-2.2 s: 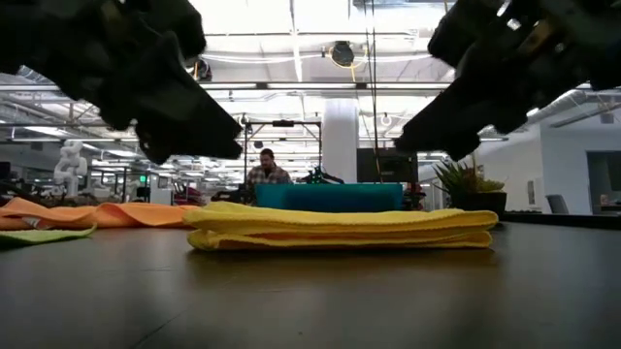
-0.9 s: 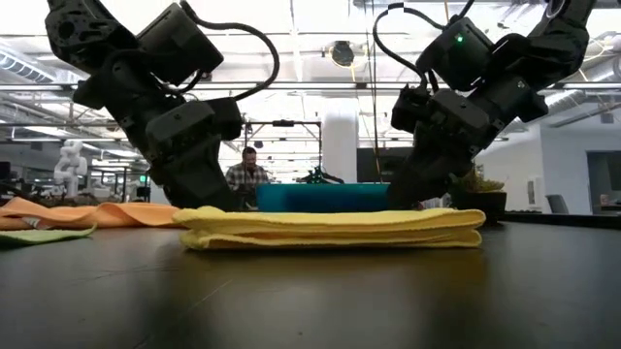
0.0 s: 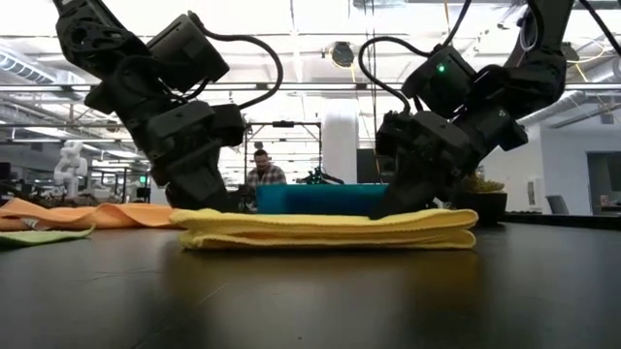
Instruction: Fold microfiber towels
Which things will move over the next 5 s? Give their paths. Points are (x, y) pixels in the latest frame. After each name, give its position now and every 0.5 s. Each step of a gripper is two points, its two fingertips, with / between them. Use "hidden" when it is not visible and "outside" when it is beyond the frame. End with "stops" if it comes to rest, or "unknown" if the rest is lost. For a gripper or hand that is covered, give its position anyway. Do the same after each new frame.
yellow microfiber towel: (324, 229) (332, 223) (342, 171) (342, 151) (336, 155) (329, 162) (327, 169) (334, 177) (333, 184) stops
left gripper: (230, 218)/(237, 213) (249, 207)/(254, 204) (283, 140)/(287, 135) (293, 115)/(296, 111) (291, 127)/(294, 123) (290, 142)/(293, 138) (291, 158)/(295, 154) (295, 174)/(298, 170) (290, 183)/(296, 178) (272, 129)/(282, 122) (231, 151)/(239, 145)
right gripper: (372, 219)/(374, 213) (396, 205)/(398, 200) (393, 140)/(392, 135) (389, 114)/(387, 110) (382, 126)/(380, 121) (375, 144)/(373, 140) (373, 158)/(371, 154) (378, 164)/(376, 160) (382, 178)/(376, 160) (381, 139)/(376, 130) (394, 118)/(390, 111)

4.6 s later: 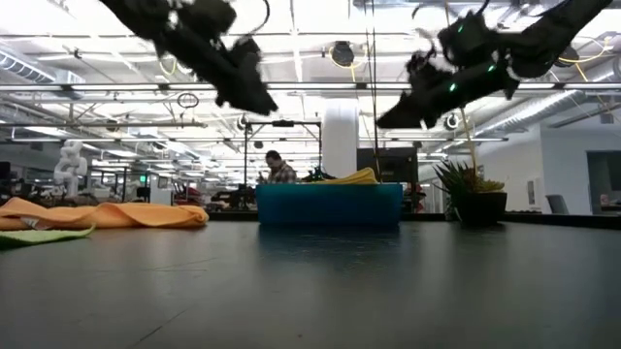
orange microfiber towel: (101, 215) (101, 215) (101, 215) (102, 215) (103, 215) (103, 215) (122, 207) (171, 185) (219, 163) (201, 172) (167, 189)
left gripper: (268, 115)/(278, 108) (222, 160)/(229, 155) (189, 201)/(194, 198) (196, 215)/(202, 211) (211, 208)/(218, 204) (199, 222)/(205, 218) (203, 198)/(209, 194) (231, 118)/(239, 113) (260, 38)/(269, 32) (187, 46)/(197, 40) (88, 77)/(99, 71)
right gripper: (380, 128)/(376, 122) (397, 116)/(393, 108) (406, 108)/(402, 101) (398, 121)/(394, 113) (392, 121)/(388, 113) (391, 114)/(387, 105) (387, 101)/(384, 92) (380, 80)/(377, 71) (373, 59)/(370, 50) (349, 107)/(346, 99) (321, 172)/(317, 166)

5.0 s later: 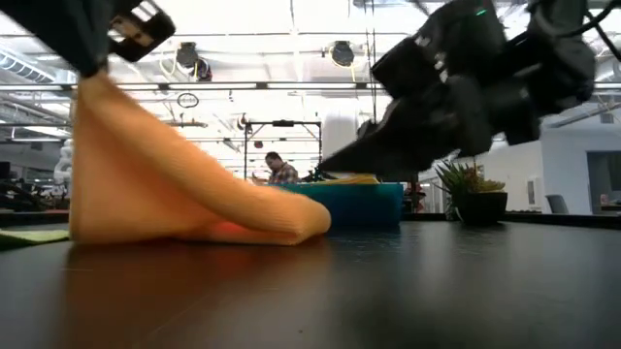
orange microfiber towel: (167, 189) (144, 188) (121, 186) (170, 224) (189, 231) stops
left gripper: (88, 77)/(99, 71) (44, 76)/(49, 71) (0, 76)/(0, 71) (2, 131)/(16, 126) (8, 147)/(25, 142) (20, 148)/(37, 141) (29, 149)/(46, 143) (22, 150)/(41, 145) (19, 151)/(39, 146) stops
right gripper: (321, 172)/(317, 166) (327, 202)/(318, 194) (332, 233)/(319, 222) (369, 238)/(353, 222) (452, 189)/(423, 191) (491, 225)/(442, 212) (465, 250)/(422, 232) (467, 247)/(437, 235) (470, 246)/(438, 232) (471, 245)/(438, 229) (460, 242)/(436, 229)

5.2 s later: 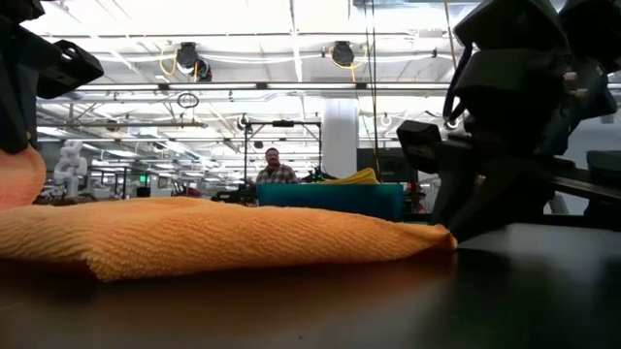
orange microfiber towel: (186, 233) (227, 179) (267, 125) (307, 99) (329, 122) (334, 147) (320, 176) (326, 195) (340, 211) (332, 223) (329, 227)
left gripper: (15, 153)/(35, 147) outside outside outside (191, 30)/(198, 26) (159, 48)/(167, 42) (66, 97)/(75, 89) (93, 148)/(102, 141) (151, 197)/(158, 192) (168, 194)/(175, 186) (206, 159)/(214, 146)
right gripper: (455, 241)/(436, 229) outside outside outside (462, 17)/(459, 15) (502, 52)/(499, 44) (601, 106)/(593, 83) (568, 147)/(562, 129) (502, 182)/(499, 174) (492, 184)/(488, 177) (487, 171)/(483, 163)

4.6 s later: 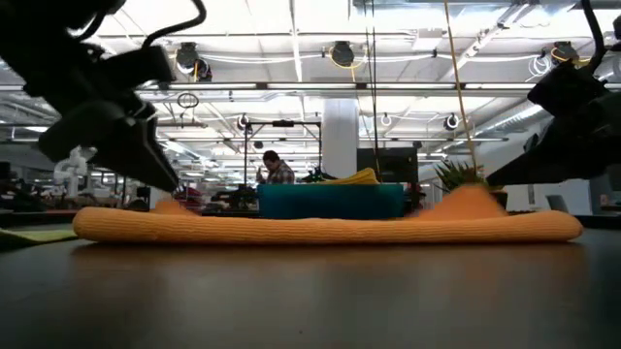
orange microfiber towel: (330, 226) (329, 228) (328, 229) (328, 229) (328, 229) (328, 229) (328, 229) (323, 230) (311, 232) (298, 234) (291, 236)
left gripper: (172, 192)/(180, 183) (215, 151)/(223, 137) (242, 130)/(251, 116) (247, 145)/(258, 135) (250, 156)/(264, 144) (229, 158)/(239, 146) (172, 188)/(182, 178) (134, 208)/(150, 201) (136, 184)/(156, 180) (137, 159)/(161, 160) (138, 145)/(164, 148)
right gripper: (490, 185)/(486, 178) (486, 167)/(482, 160) (470, 150)/(466, 141) (453, 144)/(449, 136) (458, 151)/(454, 142) (454, 162)/(450, 139) (474, 204)/(465, 179) (508, 217)/(488, 217) (510, 148)/(487, 150) (513, 80)/(486, 84) (481, 67)/(452, 69)

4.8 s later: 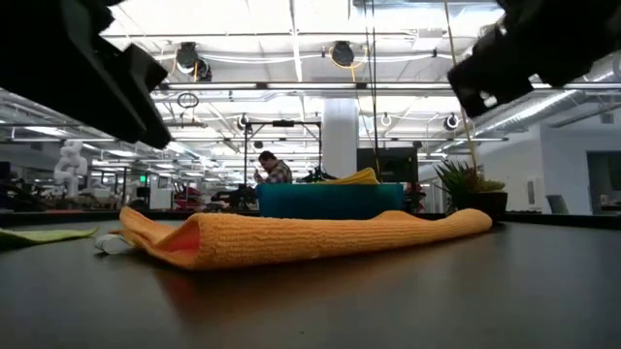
orange microfiber towel: (291, 236) (291, 236) (291, 236) (291, 232) (291, 224) (318, 188) (325, 186) (332, 190) (342, 203) (347, 190) (350, 196)
left gripper: (138, 144)/(165, 147) (137, 146)/(164, 148) (137, 147)/(163, 149) (139, 147)/(164, 148) (144, 144)/(169, 146) (144, 139)/(170, 139) (173, 204)/(189, 177) (201, 235)/(210, 201) (231, 225)/(236, 210) (248, 221)/(252, 213) (254, 223)/(259, 216)
right gripper: (514, 39)/(485, 44) (432, 110)/(402, 108) (349, 180)/(319, 172) (292, 225)/(268, 212) (273, 232)/(266, 216) (346, 142)/(343, 124) (351, 138)/(350, 121) (363, 150)/(363, 133) (386, 184)/(386, 168) (394, 159)/(387, 137) (373, 154)/(357, 136)

